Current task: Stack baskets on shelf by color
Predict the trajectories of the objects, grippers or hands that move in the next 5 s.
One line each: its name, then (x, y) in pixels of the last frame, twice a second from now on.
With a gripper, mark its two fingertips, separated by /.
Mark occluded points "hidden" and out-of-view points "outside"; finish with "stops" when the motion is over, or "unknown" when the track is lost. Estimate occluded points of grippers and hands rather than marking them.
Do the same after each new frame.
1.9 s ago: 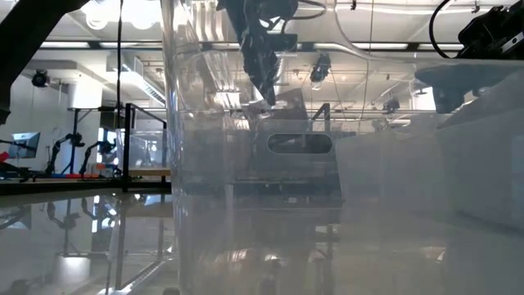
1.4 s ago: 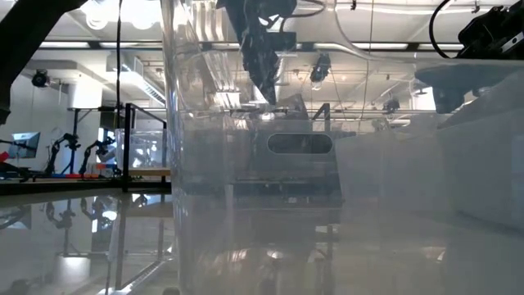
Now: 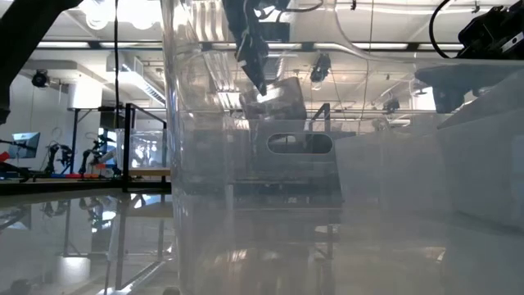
dark gray basket: (274, 109) (270, 119) (267, 123) (266, 126) (266, 134) (266, 135) (267, 132) (267, 128) (268, 124) (267, 127) (267, 130)
clear plastic basket: (151, 149) (147, 149) (145, 149) (145, 149) (145, 149) (145, 149) (132, 155) (115, 162) (99, 169) stops
robot's left gripper: (265, 93)/(265, 93) (262, 106)/(262, 106) (260, 106)/(260, 106) (260, 103)/(260, 104) (270, 99)/(270, 101) (251, 99)/(257, 101) (241, 112)/(252, 112) (250, 122)/(254, 122) (256, 106)/(256, 106) (249, 100)/(249, 100) (247, 122)/(247, 122)

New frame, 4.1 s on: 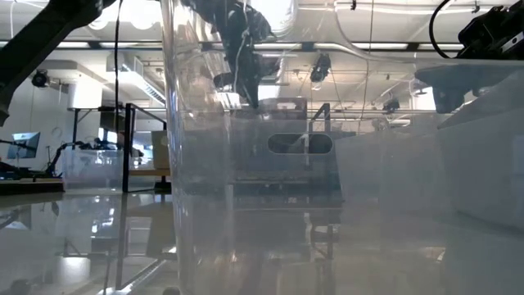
dark gray basket: (268, 124) (267, 127) (267, 131) (269, 111) (260, 102) (261, 133) (262, 141) (262, 143) (262, 143) (262, 143) (277, 143)
robot's left gripper: (256, 106)/(256, 106) (246, 104)/(246, 104) (247, 121)/(247, 121) (253, 97)/(253, 97) (241, 93)/(241, 93) (240, 116)/(240, 116) (245, 119)/(249, 117) (254, 75)/(259, 72) (220, 66)/(213, 62) (225, 122)/(220, 124) (273, 123)/(273, 123)

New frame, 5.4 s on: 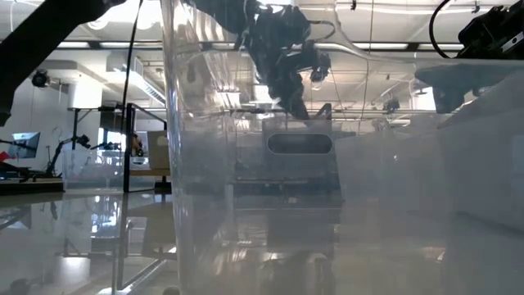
robot's left gripper: (309, 122)/(309, 122) (312, 123)/(312, 123) (297, 108)/(299, 108) (210, 96)/(208, 93) (184, 138)/(180, 141) (219, 134)/(219, 134) (248, 126)/(248, 126) (254, 129)/(255, 128) (225, 80)/(226, 75) (116, 98)/(121, 97) (98, 129)/(97, 134)
robot's right gripper: (422, 101)/(422, 101) (422, 101)/(422, 101) (422, 101)/(422, 101) (422, 101)/(422, 101) (422, 101)/(422, 101) (422, 101)/(422, 101) (422, 101)/(422, 101) (422, 101)/(422, 101) (422, 101)/(422, 101) (421, 94)/(421, 94) (421, 79)/(421, 79)

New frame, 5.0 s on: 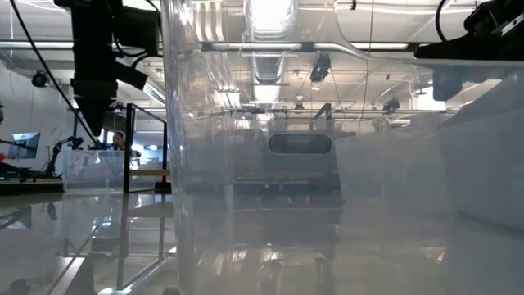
clear plastic basket: (96, 170) (96, 170) (88, 170) (92, 164) (96, 159) (123, 157) (141, 167) (142, 167) (161, 136) (179, 104) (180, 110)
robot's left gripper: (98, 129)/(97, 134) (99, 149)/(91, 156) (99, 153)/(98, 153) (72, 143)/(72, 143) (110, 109)/(110, 109) (151, 143)/(147, 138) (146, 131)/(133, 127) (139, 165)/(136, 166) (165, 74)/(165, 74) (194, 71)/(194, 71) (175, 97)/(175, 97)

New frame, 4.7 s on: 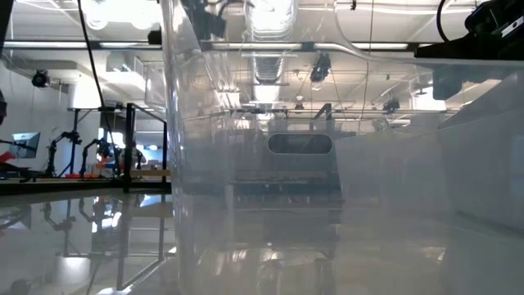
dark gray basket: (301, 143) (301, 143) (301, 143) (301, 143) (301, 143) (301, 143) (300, 143) (295, 144) (291, 145) (287, 148) (286, 148)
clear plastic basket: (187, 92) (178, 119) (178, 132) (170, 147) (169, 148) (169, 148) (168, 148) (163, 148) stops
robot's left gripper: (186, 81)/(186, 81) (176, 108)/(176, 108) (178, 119)/(177, 119) (182, 106)/(181, 108) (227, 85)/(231, 86) (242, 82)/(247, 83) (245, 73)/(249, 73) (247, 69)/(251, 69) (247, 68)/(252, 66) stops
robot's right gripper: (421, 80)/(421, 80) (421, 80)/(421, 80) (421, 80)/(421, 80) (421, 71)/(421, 71) (403, 70)/(403, 70) (346, 146)/(346, 146) (327, 163)/(327, 163) (328, 158)/(328, 158) (333, 147)/(333, 147) (321, 145)/(321, 145) (316, 139)/(316, 139)

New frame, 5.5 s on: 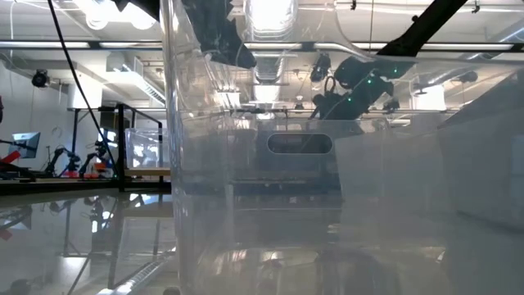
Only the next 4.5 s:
clear plastic basket: (348, 168) (348, 168) (348, 168) (348, 168) (348, 168) (348, 168) (348, 168) (348, 168) (333, 159) (261, 145)
robot's left gripper: (250, 66)/(255, 64) (251, 64)/(256, 62) (251, 64)/(256, 62) (251, 64)/(256, 62) (251, 64)/(256, 62) (251, 26)/(252, 21) outside outside (411, 66)/outside (254, 166)/(254, 166)
robot's right gripper: (319, 145)/(319, 145) (315, 141)/(315, 141) (322, 146)/(322, 146) (316, 143)/(316, 143) (320, 135)/(320, 135) (353, 117)/(353, 117) (381, 91)/(381, 91) (403, 65)/(403, 65) (400, 72)/(400, 72) (394, 62)/(394, 62)

